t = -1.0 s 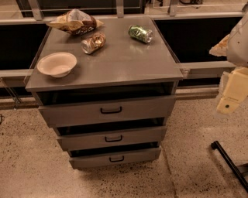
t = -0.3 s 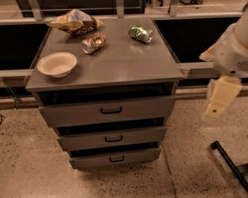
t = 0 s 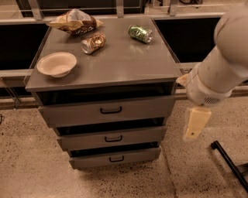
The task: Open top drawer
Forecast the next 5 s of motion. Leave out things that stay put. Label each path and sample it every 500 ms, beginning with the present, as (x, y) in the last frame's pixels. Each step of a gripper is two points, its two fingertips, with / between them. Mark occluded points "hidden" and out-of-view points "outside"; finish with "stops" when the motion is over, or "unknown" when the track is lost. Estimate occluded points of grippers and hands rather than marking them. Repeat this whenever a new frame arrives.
gray drawer with black handle: (108, 107) (108, 107) (108, 107) (108, 107) (108, 107) (108, 107) (108, 109) (108, 116) (108, 114) stops
robot gripper with beige fingers: (176, 81)/(188, 140) (170, 91)/(184, 148) (159, 94)/(175, 147) (145, 96)/(158, 141) (140, 92)/(149, 131) (137, 95)/(145, 126) (136, 99)/(142, 120) (138, 112)/(144, 125) (138, 107)/(142, 121) (136, 102)/(146, 128) (135, 97)/(150, 135)

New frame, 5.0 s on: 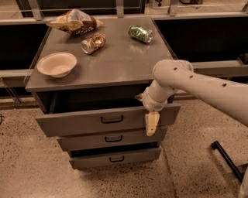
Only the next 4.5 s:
gray drawer with black handle: (108, 113) (108, 116) (108, 120) (109, 124) (109, 125) (109, 125) (109, 125) (109, 127) (110, 133) (110, 137)
robot gripper with beige fingers: (135, 97)/(150, 135) (136, 107)/(148, 137) (137, 117)/(147, 139) (138, 124)/(148, 140) (139, 124)/(156, 150) (137, 113)/(161, 154) (139, 118)/(160, 157) (143, 128)/(157, 158) (147, 140)/(154, 154) (151, 140)/(158, 150)

